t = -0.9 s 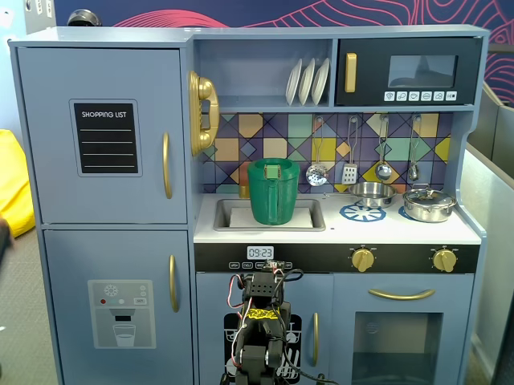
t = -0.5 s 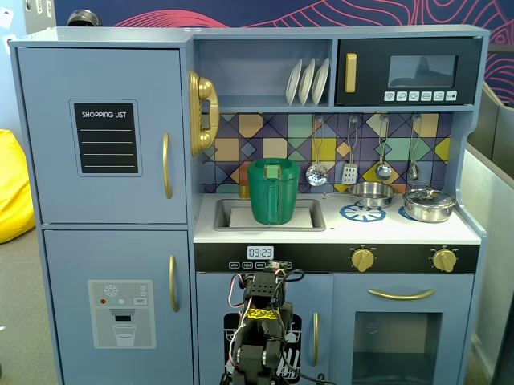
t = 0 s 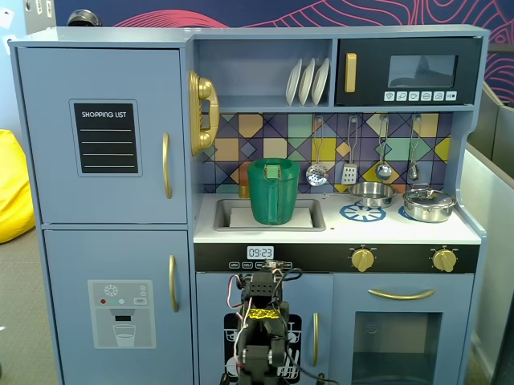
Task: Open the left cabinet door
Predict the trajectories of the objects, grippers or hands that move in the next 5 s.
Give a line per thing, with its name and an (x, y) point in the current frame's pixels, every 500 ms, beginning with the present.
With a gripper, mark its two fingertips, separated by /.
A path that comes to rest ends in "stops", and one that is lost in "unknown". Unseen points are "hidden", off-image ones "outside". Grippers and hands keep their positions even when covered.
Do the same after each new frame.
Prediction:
blue cabinet door with shopping list: (106, 136) (106, 136) (106, 136) (106, 136) (106, 136) (102, 140) (99, 143) (97, 144) (96, 145) (82, 149) (74, 152)
gripper: (277, 345)/(273, 344) (230, 264)/(223, 264) (203, 200)/(193, 202) (184, 173)/(171, 176) (170, 172)/(156, 176) (142, 179)/(129, 187) (151, 181)/(139, 191) (212, 187)/(200, 193) (192, 185)/(182, 191) (143, 187)/(134, 195) (165, 194)/(156, 201)

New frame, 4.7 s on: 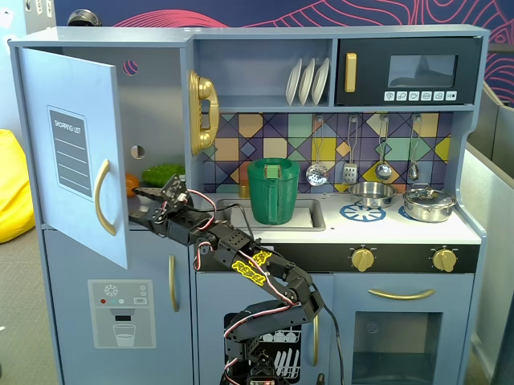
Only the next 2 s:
gripper: (131, 188)/(123, 197) (230, 224)/(222, 227) (279, 316)/(270, 315) (278, 343)/(269, 341) (277, 345)/(271, 343)

